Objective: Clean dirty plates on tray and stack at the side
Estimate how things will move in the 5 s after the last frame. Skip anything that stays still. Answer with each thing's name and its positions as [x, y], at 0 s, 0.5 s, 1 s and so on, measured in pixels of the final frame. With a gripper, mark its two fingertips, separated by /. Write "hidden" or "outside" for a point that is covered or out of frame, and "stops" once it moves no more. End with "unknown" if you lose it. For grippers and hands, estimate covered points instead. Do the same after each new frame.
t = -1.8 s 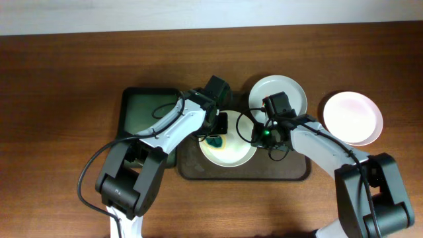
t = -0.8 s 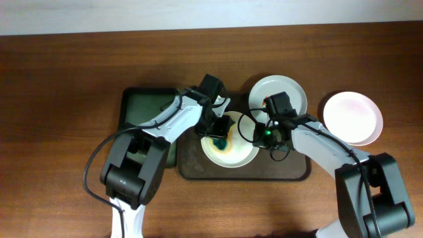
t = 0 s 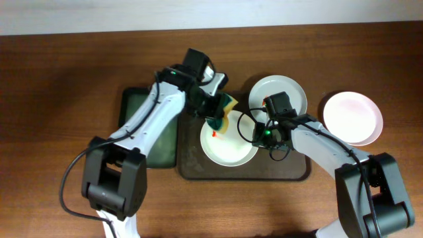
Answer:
green and yellow sponge: [221, 114] [226, 121] [227, 125] [225, 123] [224, 122] [226, 121] [223, 127] [218, 136] [214, 132] [199, 115] [139, 123]
robot's left gripper: [223, 115]/[223, 115] [228, 123]/[228, 123] [226, 122]/[226, 122] [224, 121]/[224, 121] [223, 121]/[223, 121] [226, 117]/[226, 117] [221, 125]/[221, 125] [219, 135]/[219, 135] [221, 140]/[221, 140] [197, 113]/[197, 113] [140, 122]/[140, 122]

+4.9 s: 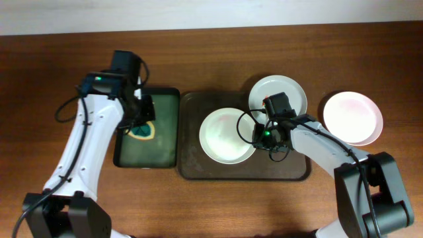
green and yellow sponge: [142, 124] [126, 121] [124, 119] [125, 118] [127, 117] stops
cream plate: [228, 136] [227, 137] [227, 136] [219, 129] [198, 114] [177, 99] [161, 73] [159, 78] [242, 67] [322, 88] [355, 117]
robot's left gripper: [142, 121]/[142, 121] [126, 120]/[126, 120] [123, 118]/[123, 118] [125, 117]/[125, 117] [127, 114]/[127, 114] stops
robot's right gripper: [254, 141]/[261, 143] [255, 141]/[255, 141] [255, 138]/[255, 138] [255, 134]/[255, 134] [238, 106]/[238, 106] [207, 97]/[207, 97] [194, 68]/[195, 68] [190, 68]/[190, 68] [256, 72]/[256, 72] [388, 125]/[389, 125] [375, 124]/[386, 140]

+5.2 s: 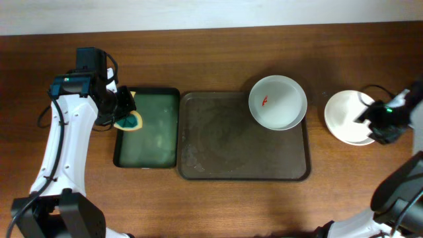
green and yellow sponge: [128, 114] [133, 115] [138, 115] [142, 116] [142, 116] [143, 116] [170, 119] [201, 115] [216, 120] [225, 124] [224, 128]
pale blue plate: [278, 102] [276, 103] [275, 104] [274, 104] [272, 107] [265, 116] [246, 129] [242, 132] [243, 130] [242, 130] [240, 131]
robot's left gripper: [128, 113]/[128, 113] [140, 113]/[140, 113] [141, 114]/[141, 114] [142, 113]/[142, 113] [142, 113]/[142, 113] [142, 113]/[142, 113] [171, 118]/[171, 118] [205, 116]/[205, 116] [216, 121]/[216, 121] [229, 123]/[229, 123] [226, 129]/[226, 129]
robot's right gripper: [354, 121]/[367, 134] [300, 105]/[316, 110] [299, 112]/[303, 113] [298, 113]/[304, 115] [298, 114]/[303, 116] [290, 124]/[290, 124] [267, 138]/[271, 140] [265, 131]/[272, 133] [269, 131]/[272, 132] [268, 133]/[268, 133] [263, 132]/[267, 134]

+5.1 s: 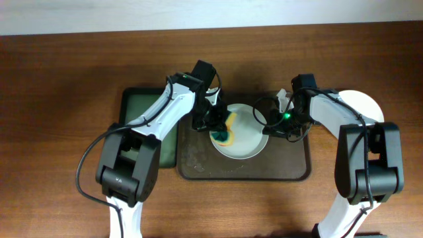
green and yellow sponge: [223, 130] [225, 132] [228, 123] [231, 115] [233, 106] [230, 117] [229, 124] [238, 120] [240, 111] [231, 105] [228, 120]
robot's left gripper: [226, 129]/[226, 129] [228, 131]/[228, 131] [232, 131]/[232, 131] [243, 127]/[243, 127] [237, 107]/[237, 107] [234, 118]/[234, 118] [230, 126]/[230, 126] [238, 124]/[238, 124] [253, 103]/[253, 103] [235, 109]/[235, 109] [233, 116]/[233, 116]

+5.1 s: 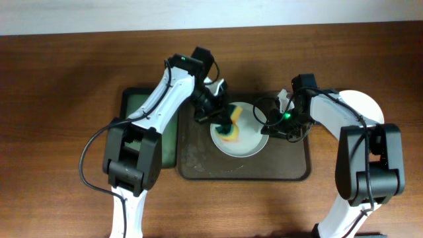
green and yellow sponge: [228, 123] [227, 124] [231, 128] [230, 122] [166, 101] [148, 102] [131, 102] [111, 97] [109, 95] [121, 96] [139, 99]
pale blue plate: [240, 130] [240, 130] [240, 130] [240, 130] [235, 128] [208, 114] [182, 101] [164, 81] [154, 69] [202, 73] [288, 84]
robot's left gripper: [232, 124]/[232, 124] [230, 125]/[230, 125] [233, 129]/[233, 129] [246, 118]/[246, 118] [143, 101]/[143, 101] [113, 104]/[113, 104] [127, 100]/[127, 100] [114, 93]/[114, 93] [107, 93]/[107, 93] [109, 93]/[109, 93] [123, 82]/[123, 82]
robot's right gripper: [262, 132]/[268, 134] [263, 133]/[267, 134] [263, 133]/[267, 134] [259, 132]/[270, 135] [261, 135]/[262, 135] [261, 115]/[261, 115] [216, 94]/[216, 94] [195, 81]/[195, 81] [185, 64]/[185, 64] [187, 74]/[187, 74] [311, 82]/[311, 82]

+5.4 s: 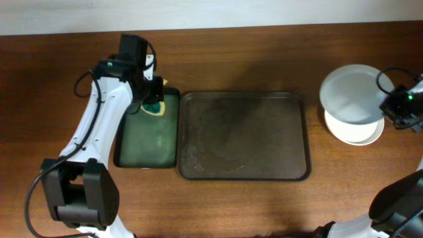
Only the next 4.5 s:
green and yellow sponge: [154, 100] [157, 108] [156, 125] stops
pale blue plate: [357, 94] [366, 121] [356, 117] stops
robot's left gripper: [155, 97]/[155, 97] [157, 107]/[157, 107] [146, 115]/[165, 114] [140, 115]/[170, 114] stops
robot's right gripper: [385, 114]/[385, 114] [389, 140]/[390, 142] [374, 119]/[387, 136] [320, 98]/[344, 113] [311, 98]/[336, 111] [311, 98]/[336, 111] [311, 98]/[336, 111] [296, 87]/[324, 94] [274, 123]/[311, 103] [340, 138]/[395, 124]

